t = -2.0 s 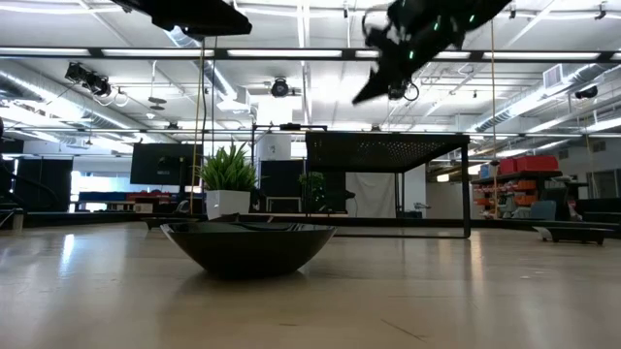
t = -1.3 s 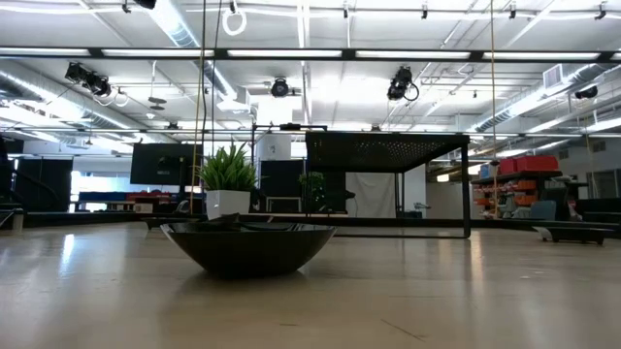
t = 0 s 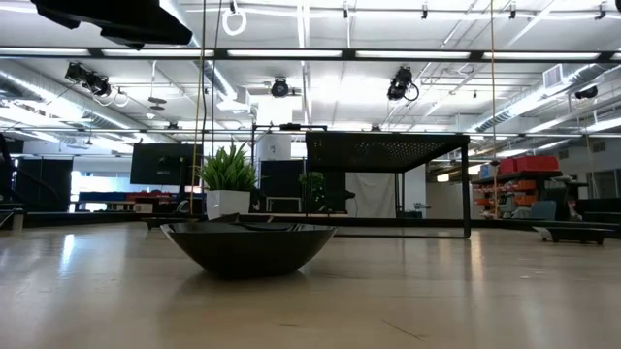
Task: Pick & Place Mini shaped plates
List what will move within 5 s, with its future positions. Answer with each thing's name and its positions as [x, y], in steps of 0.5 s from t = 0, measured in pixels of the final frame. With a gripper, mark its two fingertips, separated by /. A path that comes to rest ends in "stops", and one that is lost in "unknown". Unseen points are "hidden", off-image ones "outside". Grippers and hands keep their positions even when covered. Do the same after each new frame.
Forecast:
small rounded black plate: hidden hidden hidden hidden hidden hidden [566, 123] [401, 72] [376, 101] [377, 123] [376, 133]
robot's left gripper: [191, 36]/[178, 26] [191, 35]/[177, 27] [193, 36]/[180, 28] [195, 33]/[182, 24] [197, 31]/[185, 21] [197, 30]/[185, 21] [198, 30]/[185, 21] [210, 40]/[201, 32] stops
robot's right gripper: outside outside outside outside outside outside outside [410, 78]/[426, 87] [361, 108]/[374, 116] [369, 123]/[381, 130] [367, 138]/[379, 144]

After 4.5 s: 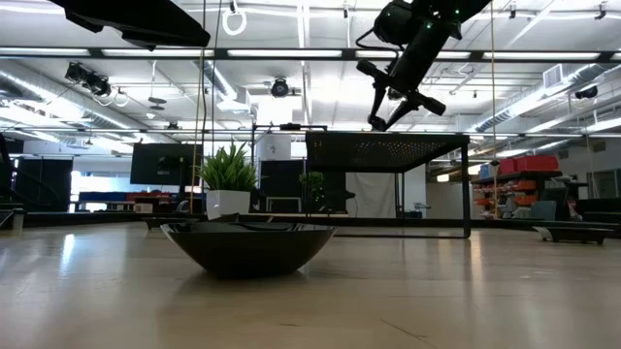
robot's left gripper: [210, 39]/[201, 31] [210, 39]/[201, 31] [210, 39]/[201, 30] [210, 39]/[201, 30] [210, 38]/[201, 30] [215, 25]/[207, 15] [219, 26]/[212, 15] stops
robot's right gripper: [369, 123]/[381, 130] [367, 138]/[379, 144] [365, 139]/[383, 148] [365, 139]/[385, 148] [371, 136]/[388, 142] [369, 133]/[378, 136] [370, 139]/[371, 139] [362, 138]/[363, 138] [359, 141]/[360, 141] [367, 144]/[367, 145] [396, 140]/[396, 140]

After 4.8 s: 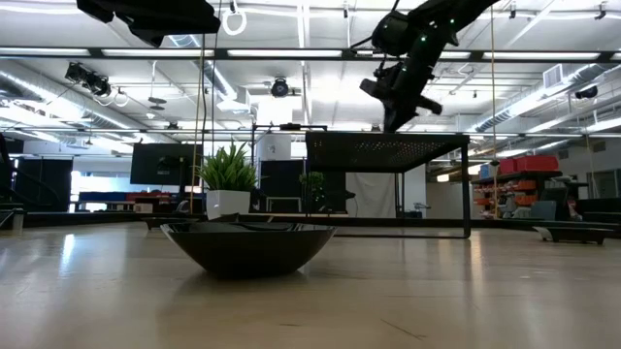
robot's left gripper: [221, 25]/[214, 14] [221, 25]/[214, 14] [221, 25]/[214, 14] [221, 24]/[214, 12] [222, 21]/[215, 9] [222, 20]/[215, 7] [222, 20]/[215, 7] [225, 15]/[218, 2] stops
robot's right gripper: [382, 137]/[383, 137] [379, 143]/[380, 143] [379, 145]/[379, 145] [378, 148]/[379, 148] [379, 151]/[380, 152] [380, 150]/[381, 150] [393, 126]/[393, 126] [380, 123]/[381, 123] [381, 141]/[382, 142] stops

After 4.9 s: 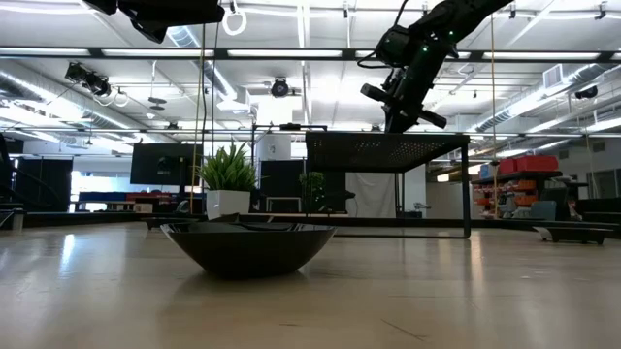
small rectangular black plate: [574, 234] [574, 234] [574, 234] [574, 234] [574, 234] [574, 234] [574, 234] [574, 234] [574, 234] [574, 234] [577, 210]
robot's left gripper: [225, 14]/[218, 1] [225, 14]/[218, 1] [225, 14]/[218, 1] [225, 14]/[218, 1] [224, 13]/outside [217, 6]/outside [218, 6]/outside [230, 18]/[225, 6] stops
robot's right gripper: [384, 144]/[385, 144] [374, 136]/[384, 141] [378, 149]/[379, 150] [378, 145]/[380, 146] [374, 131]/[377, 132] [417, 51]/[418, 52] [540, 44]/[539, 44] [581, 194]/[576, 191] [579, 236]/[570, 231] [589, 246]/[584, 242] [592, 213]/[591, 213]

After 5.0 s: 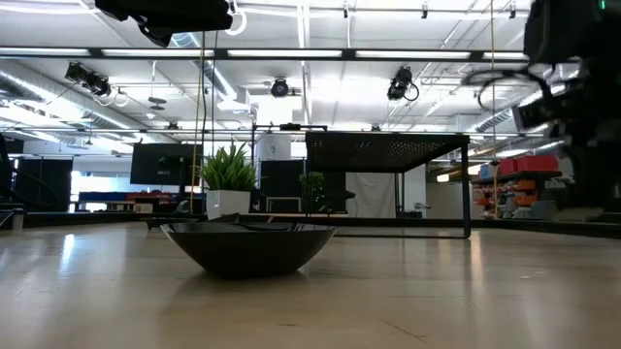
small rectangular black plate: [577, 210] [483, 173] [388, 135] [337, 119] [342, 124] [343, 124] [342, 126] stops
robot's right gripper: [592, 213]/[591, 213] [499, 74]/[499, 74] [342, 61]/[342, 61] [337, 121]/[337, 121] [343, 126]/[343, 126] [344, 128]/[344, 128] [343, 129]/[344, 127] [341, 114]/[341, 113] [339, 120]/[339, 120] [337, 129]/[337, 129] [334, 124]/[334, 124]

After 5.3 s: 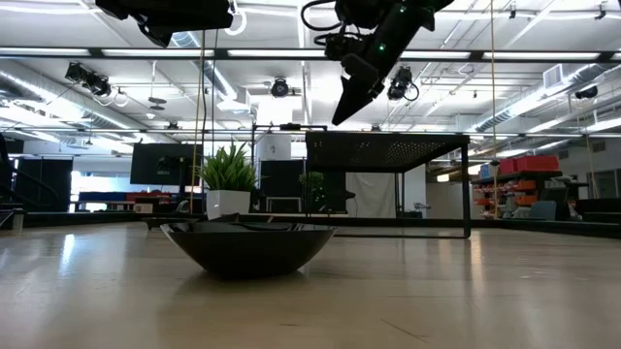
robot's left gripper: [233, 20]/[229, 8] [233, 20]/[228, 7] [237, 24]/[233, 13] [236, 19]/[232, 7] [238, 14]/[234, 1] [238, 14]/[234, 1] [238, 14]/[234, 1] outside outside outside outside
robot's right gripper: [334, 124]/[335, 124] [328, 92]/[328, 92] [331, 122]/[331, 122] [334, 129]/[334, 129] [331, 140]/[332, 140] [331, 137]/[331, 138] [326, 133]/[326, 134] [337, 73]/[337, 73] outside [365, 96]/[362, 98] [345, 145]/[298, 135]

